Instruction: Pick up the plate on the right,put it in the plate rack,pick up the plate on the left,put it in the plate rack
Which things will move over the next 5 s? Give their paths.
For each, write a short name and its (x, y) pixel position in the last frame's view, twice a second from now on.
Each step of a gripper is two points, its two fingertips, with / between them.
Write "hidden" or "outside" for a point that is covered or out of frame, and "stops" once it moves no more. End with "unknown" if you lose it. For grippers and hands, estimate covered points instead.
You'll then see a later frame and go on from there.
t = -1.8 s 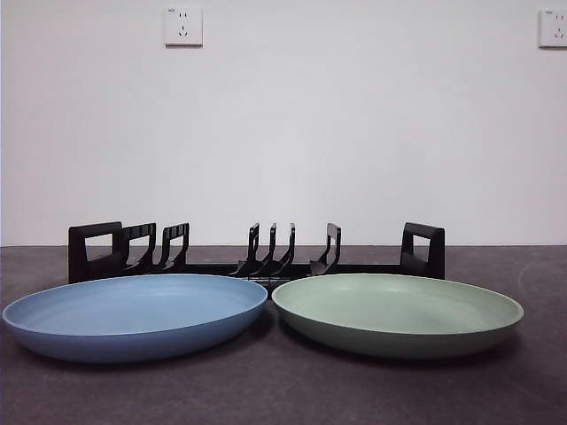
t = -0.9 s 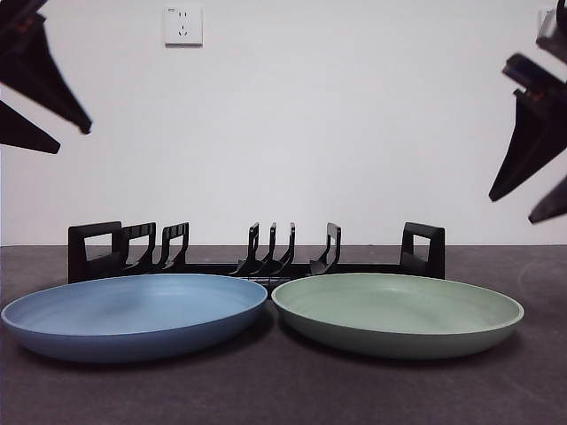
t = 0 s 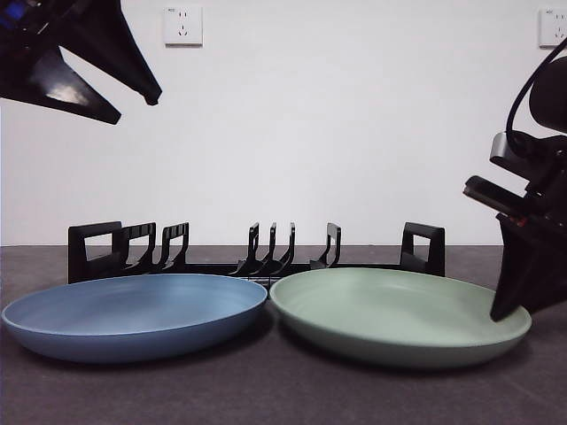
green plate: (400, 318) (406, 294) (384, 216) (364, 187) (350, 173) (327, 166) (283, 113) (208, 99) (165, 118) (157, 173) (158, 197)
left gripper: (155, 100)/(118, 120) (186, 97)/(156, 115) (204, 106)/(193, 136) (225, 140)/(214, 183) (236, 159)/(230, 212) (248, 167)/(247, 210) (276, 105)/(270, 123) (215, 69)/(209, 81) (173, 79)/(169, 90) (168, 136)/(165, 146) (169, 164)/(164, 173)
right gripper: (495, 318)/(507, 322) (499, 279)/(511, 284) (478, 201)/(490, 206) (456, 168)/(468, 175) (447, 150)/(462, 165) (436, 138)/(452, 169) (402, 28)/(439, 55) (407, 9)/(447, 35) (410, 8)/(451, 33) (410, 9)/(451, 33) (412, 16)/(452, 41)

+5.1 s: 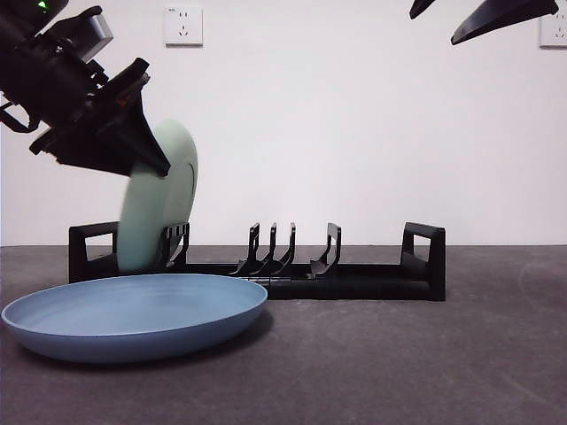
blue plate: (135, 317) (135, 317) (135, 317) (135, 316) (153, 288) (220, 214) (267, 157) (289, 131) (310, 91) (318, 66) (322, 109)
left gripper: (169, 165)/(164, 174) (155, 56)/(126, 66) outside outside outside outside (235, 155)/(220, 197) (268, 134)/(262, 161) (317, 61)/(313, 74) (333, 1)/(331, 9) (339, 57)/(337, 67)
right gripper: (412, 17)/(453, 42) (326, 92)/(365, 127) (263, 250)/(304, 276) (251, 300)/(279, 319) (280, 283)/(290, 288) (335, 214)/(346, 221) (379, 147)/(390, 155) (416, 75)/(440, 90) (440, 35)/(478, 57) outside outside

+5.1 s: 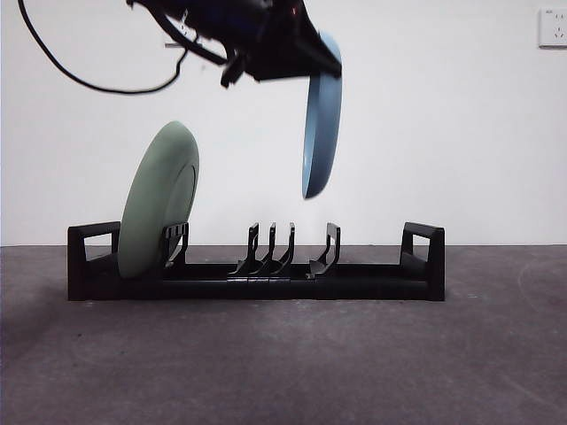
blue plate: (322, 115) (319, 173) (318, 199) (329, 204) stops
left gripper: (340, 65)/(338, 75) (341, 127)/(338, 137) (339, 155)/(336, 164) (336, 119)/(299, 140) outside outside (1, 22)/(0, 42) (3, 34)/(0, 55) outside outside outside
right gripper: outside outside outside outside (495, 11)/(534, 0) (534, 28)/(558, 40) outside outside outside outside outside

